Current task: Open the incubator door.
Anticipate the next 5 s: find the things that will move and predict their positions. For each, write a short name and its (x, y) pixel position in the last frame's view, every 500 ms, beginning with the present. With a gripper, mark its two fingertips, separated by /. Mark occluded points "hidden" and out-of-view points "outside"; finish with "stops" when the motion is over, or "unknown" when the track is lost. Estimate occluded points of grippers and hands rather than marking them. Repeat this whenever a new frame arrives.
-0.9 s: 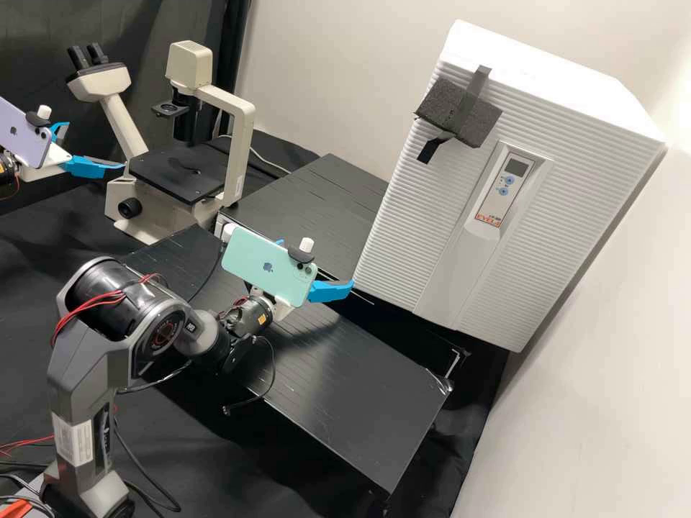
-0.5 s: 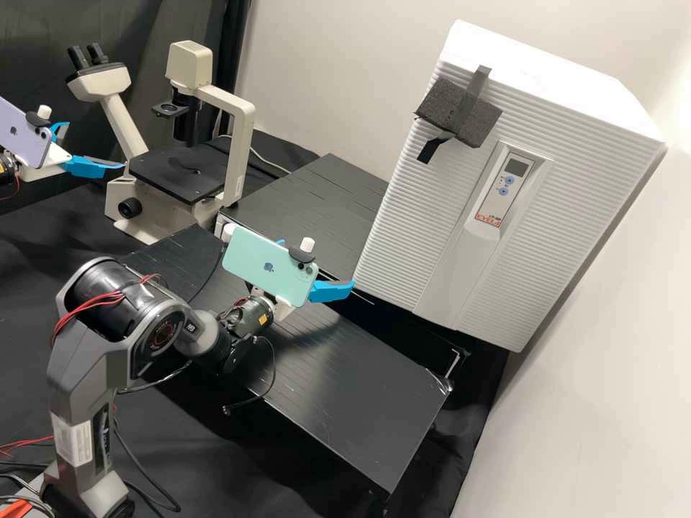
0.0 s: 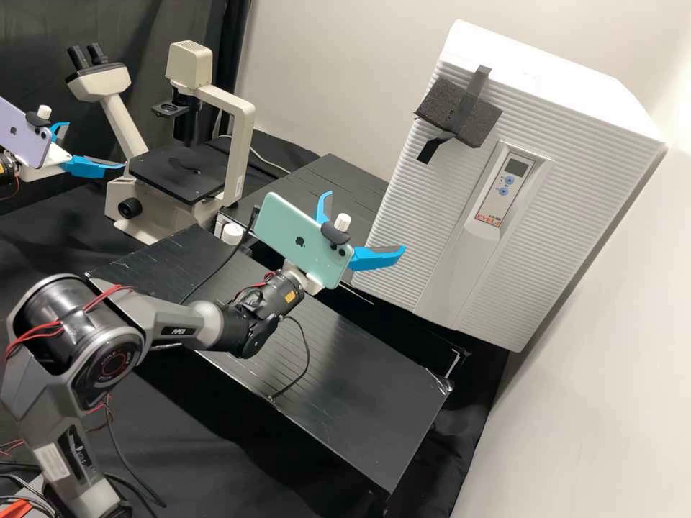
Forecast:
white ribbed incubator door: (496, 209) (496, 209) (496, 209) (496, 209) (496, 209) (496, 209) (496, 209) (496, 209) (496, 211) (499, 220) (512, 237)
robot's right gripper: (399, 253)/(329, 199) (420, 236)/(357, 179) (434, 218)/(373, 161) (427, 213)/(390, 177) (428, 214)/(391, 178) (428, 215)/(391, 179) (425, 215)/(387, 180) (423, 215)/(385, 180) (423, 225)/(382, 188) (438, 271)/(369, 205) (448, 336)/(394, 243)

